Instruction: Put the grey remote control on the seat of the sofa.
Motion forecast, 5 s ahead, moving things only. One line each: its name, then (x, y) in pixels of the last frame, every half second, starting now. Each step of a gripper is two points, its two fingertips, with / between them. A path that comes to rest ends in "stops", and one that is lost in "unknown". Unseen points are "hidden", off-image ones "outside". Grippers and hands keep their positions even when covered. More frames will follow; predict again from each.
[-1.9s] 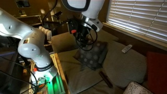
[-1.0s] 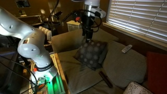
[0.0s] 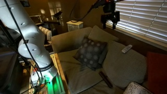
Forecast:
gripper: (115, 29)/(106, 29) (120, 31)/(109, 31) (120, 32)/(109, 31) (120, 33)/(111, 30) (127, 32)/(117, 30) (129, 33)/(120, 31) (130, 35)/(121, 32) (131, 38)/(122, 35) (133, 40)/(124, 37) (133, 44)/(125, 40) (132, 48)/(124, 44)

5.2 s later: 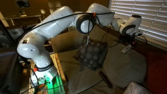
grey remote control: (127, 49) (127, 49) (127, 49) (126, 49) (127, 47) (127, 45) (126, 45) (125, 49) (121, 55) (116, 61) (113, 66)
gripper: (131, 48)/(124, 45) (131, 50)/(123, 46) (130, 51)/(123, 47) (128, 51)/(124, 49) (129, 49)/(125, 47) (129, 47)/(125, 45) (127, 47)/(123, 45) (125, 50)/(122, 47) (120, 59)/(118, 56) (117, 61)/(115, 57) (114, 67)/(113, 63)

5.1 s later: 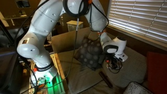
grey remote control: (113, 67) (106, 76) (106, 83) (107, 87) (105, 87) (103, 88) stops
gripper: (113, 69)/(112, 65) (106, 78)/(106, 74) (104, 83)/(105, 79) (104, 88)/(105, 84) (102, 87)/(104, 83) (105, 89)/(108, 83) (106, 87)/(107, 80) (106, 83)/(104, 76) (106, 81)/(103, 74) (105, 79)/(102, 72) (103, 78)/(100, 71)

